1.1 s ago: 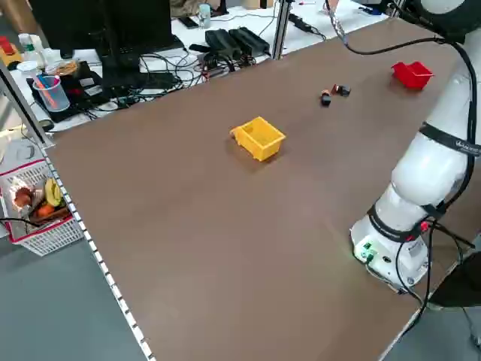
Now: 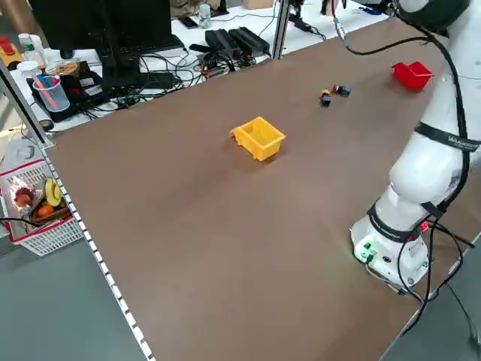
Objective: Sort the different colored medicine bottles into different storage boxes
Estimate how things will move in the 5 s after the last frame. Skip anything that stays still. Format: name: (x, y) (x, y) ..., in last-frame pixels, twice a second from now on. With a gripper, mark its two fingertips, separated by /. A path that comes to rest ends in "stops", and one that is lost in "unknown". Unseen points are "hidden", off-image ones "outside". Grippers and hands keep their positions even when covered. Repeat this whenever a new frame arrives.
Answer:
small dark bottle with yellow cap: (325, 98) (325, 98) (325, 98) (325, 98) (325, 98) (325, 98) (324, 94) (322, 78) (292, 93) (271, 108) (266, 123)
left gripper: (323, 14)/(345, 9) (320, 45)/(350, 41) (319, 69)/(350, 65) (320, 80)/(343, 78) (321, 92)/(337, 91) (321, 99)/(331, 99) (320, 96)/(328, 96) (317, 80)/(326, 80) (287, 95)/(297, 93) (265, 103)/(277, 101) (255, 101)/(272, 99)

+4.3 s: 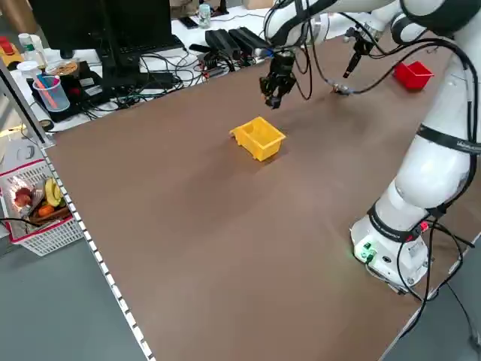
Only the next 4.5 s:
small dark bottle with yellow cap: (274, 102) (268, 117) (263, 132) (260, 141) stops
small dark bottle with red cap: (341, 90) (341, 90) (341, 90) (343, 83) (358, 69) (387, 62) (417, 54) hidden hidden hidden
left gripper: (268, 103)/(279, 102) (259, 102)/(274, 100) (250, 101)/(269, 98) (250, 75)/(272, 74) (258, 38)/(282, 38) outside outside outside outside outside
right gripper: (344, 75)/(346, 78) (342, 80)/(344, 84) (340, 86)/(342, 89) (341, 81)/(343, 85) (355, 67)/(358, 72) (385, 60)/(387, 64) (415, 53)/(416, 57) outside outside outside

